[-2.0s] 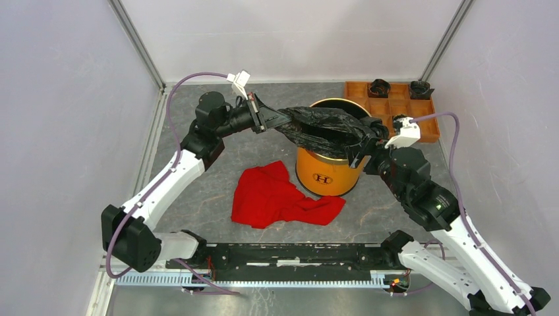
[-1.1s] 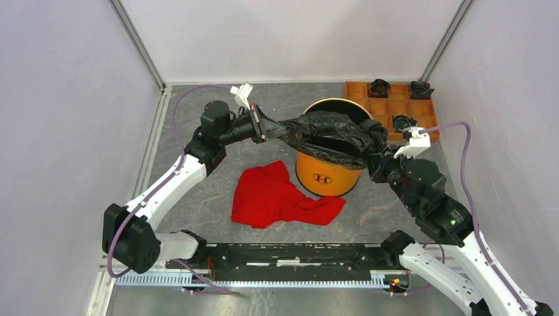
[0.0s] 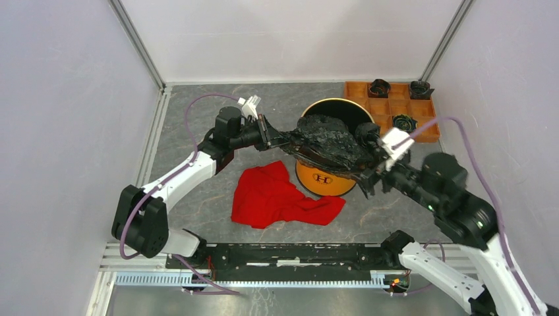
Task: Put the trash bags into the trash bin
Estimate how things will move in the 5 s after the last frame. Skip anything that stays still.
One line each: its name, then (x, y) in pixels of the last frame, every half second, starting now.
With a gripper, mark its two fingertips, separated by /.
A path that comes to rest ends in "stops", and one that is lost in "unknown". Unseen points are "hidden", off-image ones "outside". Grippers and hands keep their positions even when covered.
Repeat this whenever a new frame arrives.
black trash bag: (330, 147) (329, 144) (330, 140) (332, 132) (332, 130) (334, 132) (334, 134) (335, 133) (341, 131) (345, 134) (345, 134)
robot's left gripper: (289, 141)/(290, 140) (290, 137)/(291, 137) (291, 134)/(292, 134) (295, 133)/(295, 133) (298, 135)/(298, 135) (299, 141)/(299, 141) (299, 142)/(299, 142) (299, 142)/(299, 142) (303, 142)/(303, 142) (297, 144)/(302, 142) (275, 120)/(293, 120)
robot's right gripper: (350, 172)/(372, 150) (339, 147)/(356, 128) (351, 105)/(351, 105) (341, 82)/(341, 82) (341, 85)/(356, 75) (354, 91)/(384, 78) (352, 119)/(380, 104) (374, 141)/(378, 140) (398, 137)/(398, 137) (392, 144)/(408, 144) (382, 124)/(411, 115)

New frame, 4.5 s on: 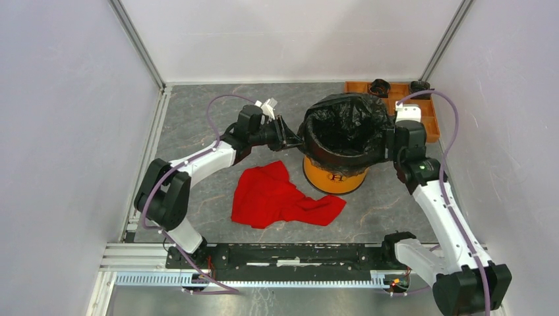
robot's left gripper: (299, 144)/(302, 142) (275, 122)/(292, 122) (302, 98)/(320, 106) (317, 105)/(330, 115) (321, 95)/(326, 97) (323, 98)/(323, 98) (314, 117)/(314, 117) (289, 105)/(301, 102) (285, 130)/(296, 126) (292, 139)/(300, 134) (300, 144)/(304, 142)
robot's right gripper: (394, 145)/(406, 145) (385, 125)/(415, 117) (364, 106)/(379, 98) (375, 91)/(376, 90) (378, 92)/(381, 91) (376, 98)/(378, 97) (369, 111)/(373, 111) (400, 111)/(427, 112) (389, 125)/(417, 127) (380, 129)/(401, 131) (393, 119)/(421, 120)

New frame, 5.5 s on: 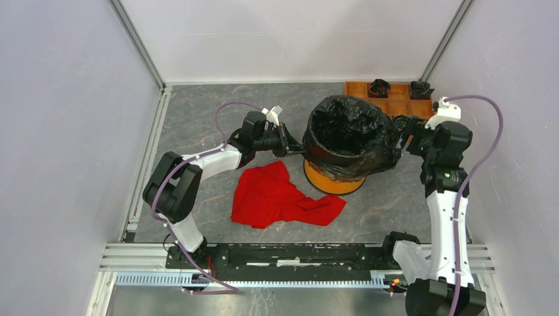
robot's left gripper: (306, 151)/(306, 151) (306, 151)/(306, 151) (302, 154)/(302, 154) (300, 158)/(300, 158) (298, 161)/(298, 161) (299, 163)/(299, 163) (300, 163)/(300, 163) (301, 162)/(301, 162) (300, 157)/(300, 157) stops
robot's right gripper: (398, 132)/(420, 136) (384, 144)/(391, 145) (377, 149)/(384, 150) (372, 157)/(381, 159) (400, 134)/(425, 140) (334, 120)/(345, 113) (345, 151)/(345, 151) (338, 160)/(338, 160) (336, 165)/(336, 165) (333, 163)/(337, 161) (333, 151)/(341, 147)

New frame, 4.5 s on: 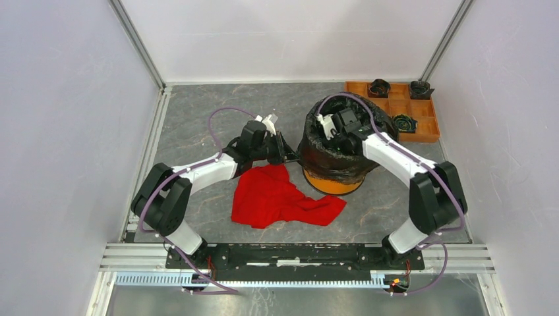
robot's left gripper: (298, 158)/(299, 158) (298, 158)/(299, 158) (298, 158)/(299, 158) (299, 160)/(300, 159) (298, 159)/(300, 159) (289, 157)/(297, 155) (286, 155)/(297, 153) (291, 161)/(300, 159) (289, 159)/(299, 157) (287, 158)/(296, 155) (280, 131)/(289, 126)
robot's right gripper: (333, 163)/(337, 160) (333, 150)/(341, 146) (356, 109)/(380, 104) (393, 148)/(409, 159) (369, 150)/(383, 155) (367, 162)/(384, 167) (373, 154)/(395, 157) (359, 171)/(370, 173) (385, 150)/(404, 156) (386, 123)/(408, 129) (375, 157)/(396, 162)

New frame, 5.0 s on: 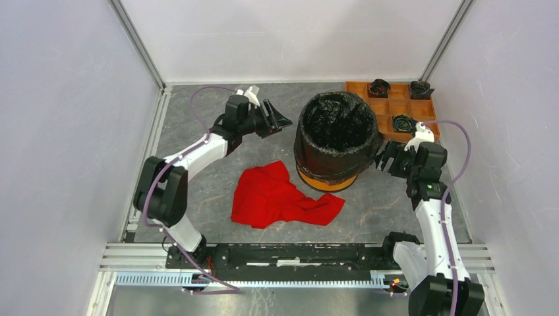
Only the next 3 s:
black trash bag: (336, 138) (341, 142) (341, 142) (335, 138) (327, 133) (294, 99) (289, 88)
orange trash bin: (334, 141) (339, 144) (339, 144) (334, 141) (325, 136) (294, 105) (288, 94)
robot's left gripper: (282, 129)/(291, 123) (301, 135)/(308, 130) (299, 140)/(305, 135) (266, 126)/(278, 119) (227, 133)/(245, 129) (216, 142)/(235, 139) (200, 134)/(222, 130)
robot's right gripper: (376, 158)/(397, 162) (365, 168)/(384, 170) (364, 172)/(383, 175) (369, 174)/(389, 177) (329, 175)/(345, 172) (298, 130)/(315, 130) (320, 142)/(341, 139)

